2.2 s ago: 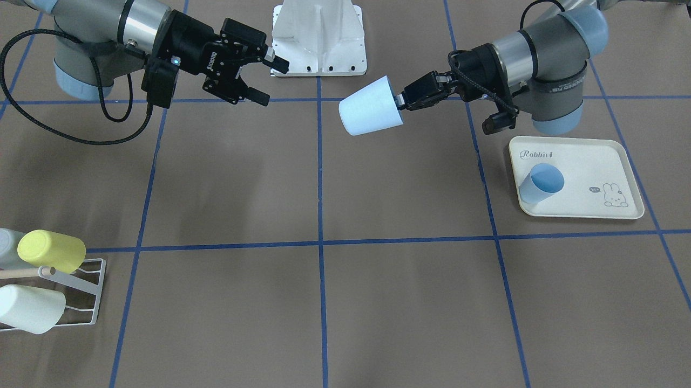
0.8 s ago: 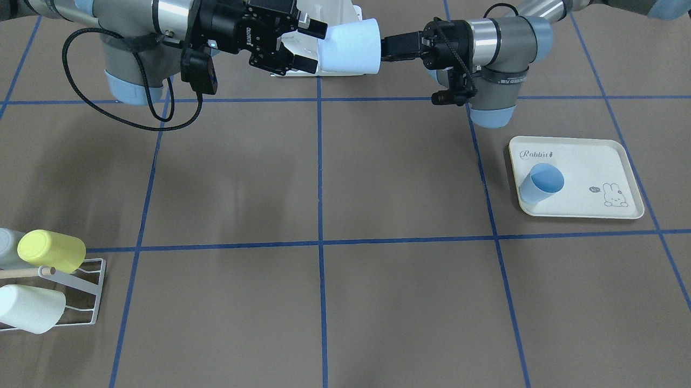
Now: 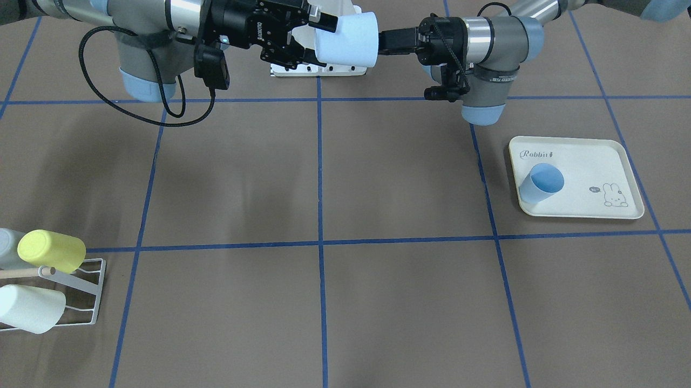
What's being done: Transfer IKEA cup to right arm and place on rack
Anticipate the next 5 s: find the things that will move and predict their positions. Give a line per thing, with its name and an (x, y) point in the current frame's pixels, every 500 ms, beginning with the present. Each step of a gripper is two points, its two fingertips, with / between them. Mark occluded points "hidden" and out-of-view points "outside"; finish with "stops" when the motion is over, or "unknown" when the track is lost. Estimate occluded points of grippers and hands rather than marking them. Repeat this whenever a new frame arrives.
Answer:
pale blue cup: (347, 41) (348, 39) (335, 54) (287, 104) (240, 155) (146, 222) (27, 295) hidden hidden hidden hidden
robot's left gripper: (345, 44)/(345, 44) (344, 43)/(344, 43) (346, 45)/(357, 38) (378, 72)/(395, 62) (432, 131)/(441, 119) (489, 173)/(482, 163) (560, 199)/(549, 190) (602, 215)/(582, 208) stops
robot's right gripper: (334, 30)/(326, 62) (339, 30)/(331, 59) (337, 31)/(332, 56) (318, 41)/(315, 68) (256, 126)/(243, 149) (144, 218)/(117, 233) (10, 286)/outside outside outside outside outside

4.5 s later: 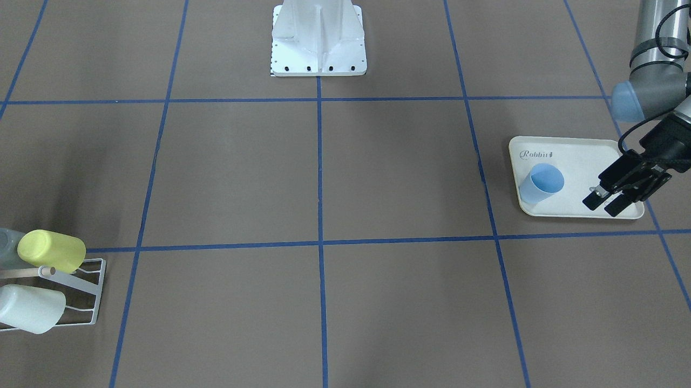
robot's left gripper: (607, 215)/(586, 208) (607, 214)/(586, 207) (606, 214)/(586, 207) (606, 214)/(586, 207) (607, 213)/(586, 207) (614, 217)/(587, 212) (606, 201)/(574, 201) (586, 177)/(552, 179) (581, 174)/(550, 176) (564, 175)/(543, 177) (547, 175)/(546, 175)
robot's right gripper: outside outside outside outside outside outside outside outside outside (13, 261)/outside (16, 259)/outside

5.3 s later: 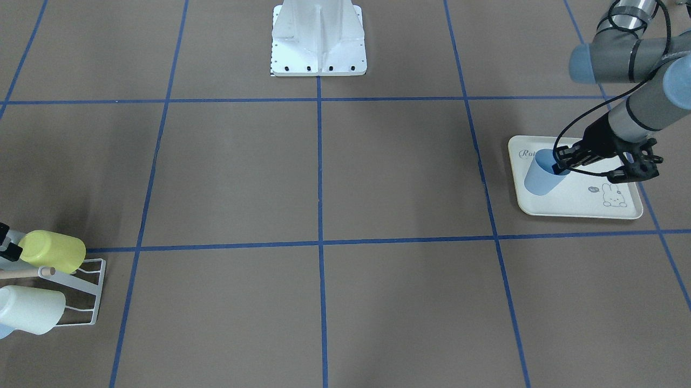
blue cup: (545, 172) (506, 155) (466, 139) (429, 122) (405, 109) (381, 95) (367, 74) (357, 49) (348, 29) (345, 26) (341, 23)
robot's left gripper: (555, 172)/(554, 172) (547, 164)/(545, 164) (492, 142)/(491, 142) (438, 125)/(437, 125) (414, 122)/(413, 122) (383, 106)/(383, 106) (362, 73)/(362, 73) (346, 44)/(346, 44) (337, 25)/(338, 25) (331, 19)/(331, 20) (330, 17)/(330, 17)
robot's right gripper: (20, 257)/outside (72, 236)/(27, 245) (183, 176)/(143, 185) (258, 128)/(223, 144) (295, 89)/(268, 112) (301, 65)/(281, 96) (303, 49)/(290, 85) (311, 25)/(303, 65) (320, 12)/(315, 55) (328, 3)/(323, 48) (333, 4)/(327, 45)

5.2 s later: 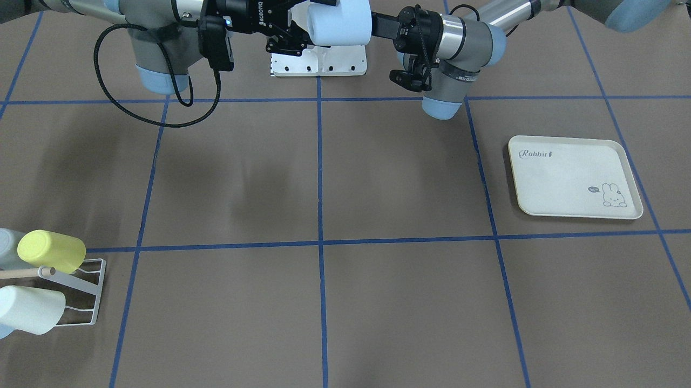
blue cup: (340, 22) (342, 21) (301, 57) (230, 116) (158, 175) (78, 219) (30, 245) hidden hidden hidden hidden
robot's left gripper: (330, 16)/(330, 16) (330, 16)/(337, 18) (361, 36)/(383, 38) (406, 85)/(431, 77) (445, 148)/(451, 134) (491, 197)/(477, 186) (550, 231)/(522, 223) (616, 243)/(579, 235) (656, 244)/(615, 236) stops
robot's right gripper: (333, 5)/(328, 44) (335, 7)/(331, 41) (326, 5)/(324, 40) (252, 68)/(250, 102) (149, 162)/(135, 188) (31, 228)/(1, 246) outside outside outside outside outside

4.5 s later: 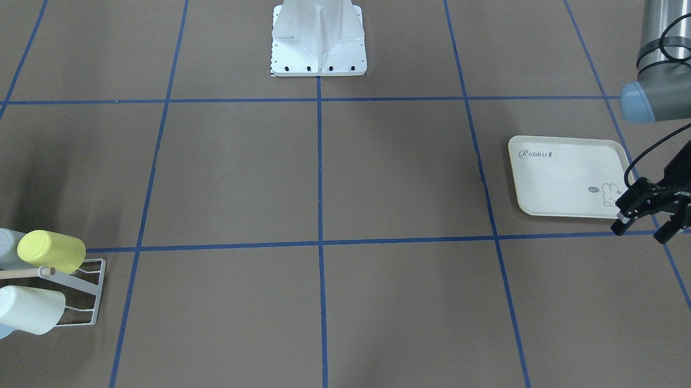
robot's left gripper: (657, 242)/(616, 234) (657, 242)/(615, 234) (657, 241)/(615, 232) (657, 237)/(616, 228) (663, 235)/(621, 227) outside/(680, 226) outside outside outside outside outside

